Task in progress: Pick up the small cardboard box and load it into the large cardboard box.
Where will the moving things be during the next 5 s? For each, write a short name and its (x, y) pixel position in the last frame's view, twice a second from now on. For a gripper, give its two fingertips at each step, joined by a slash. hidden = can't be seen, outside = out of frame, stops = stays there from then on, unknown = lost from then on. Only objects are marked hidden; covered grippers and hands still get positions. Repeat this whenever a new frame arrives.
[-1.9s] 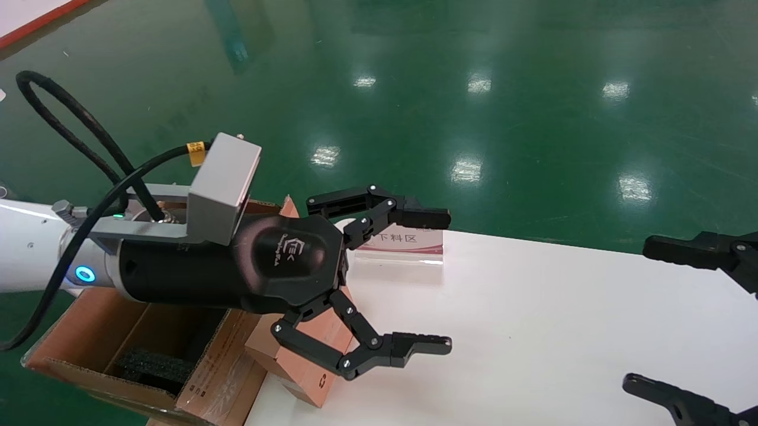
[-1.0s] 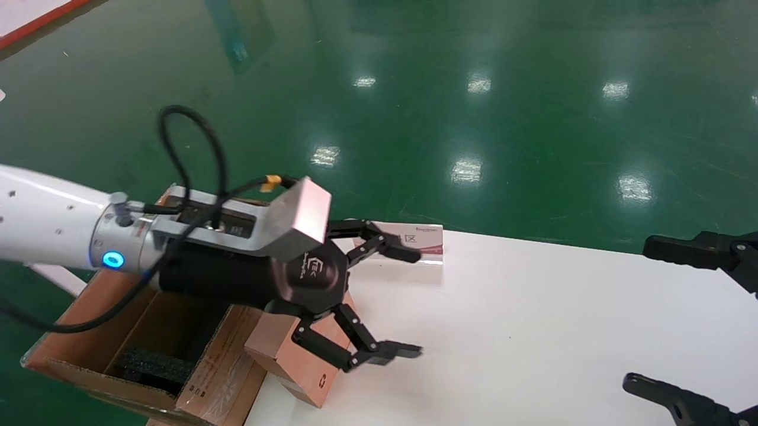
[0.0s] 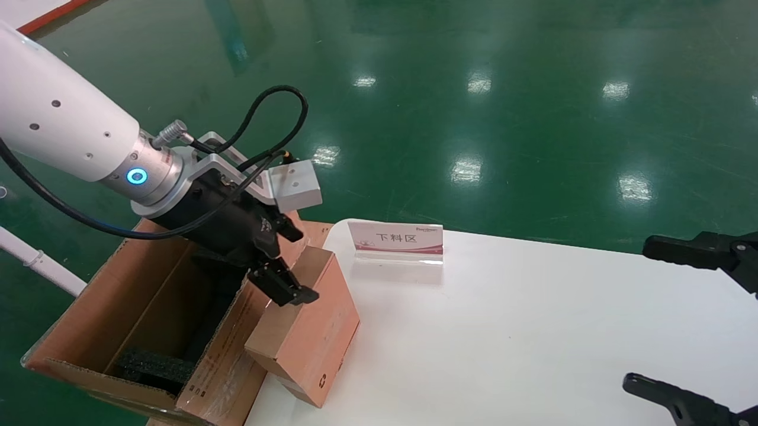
small cardboard box: (304, 327) (304, 327) (304, 327) (303, 327) (302, 326) (301, 325) (300, 297) (300, 228) (301, 159) (210, 133) (139, 197)
robot's left gripper: (327, 301)/(321, 248) (312, 317)/(304, 265) (310, 329)/(300, 279) (311, 335)/(300, 286) (309, 334)/(298, 286) (309, 333)/(299, 289) (309, 327)/(303, 297) (317, 311)/(312, 293) (313, 171)/(304, 156) (218, 118)/(208, 104) (156, 178)/(145, 166)

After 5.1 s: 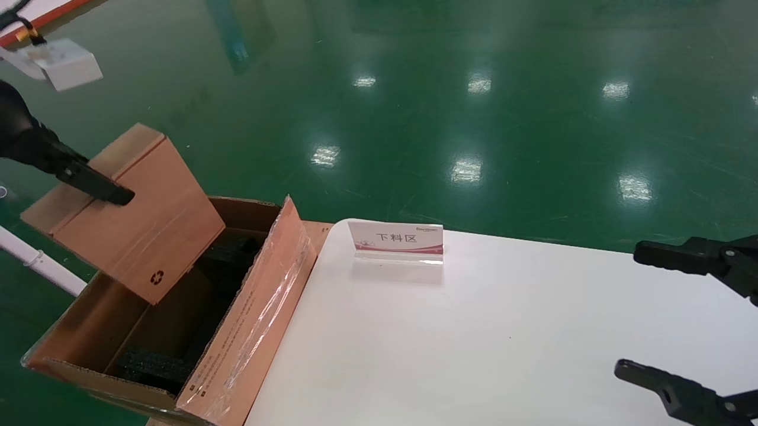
small cardboard box: (127, 214) (132, 251) (136, 269) (134, 272) (131, 271) (129, 270) (129, 275) (130, 280) (136, 284) stops
robot's left gripper: (151, 190)/(140, 178) (151, 228)/(139, 219) (157, 245)/(144, 237) (147, 253)/(134, 245) (143, 249)/(130, 242) (142, 247)/(128, 240) (143, 251)/(130, 244) (145, 262)/(134, 256) (150, 266)/(140, 260) stops

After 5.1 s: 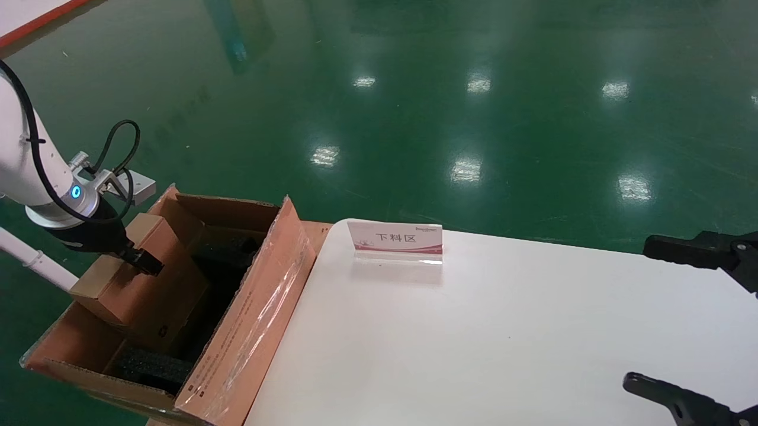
small cardboard box: (141, 284) (166, 307) (187, 325) stops
robot's left gripper: (155, 266)/(141, 258) (163, 265)/(138, 251) (213, 235)/(182, 213) (259, 220)/(229, 190) (297, 237)/(273, 201) (367, 275)/(352, 227) (430, 317)/(423, 249) (462, 349)/(463, 249) (455, 354)/(458, 239) stops

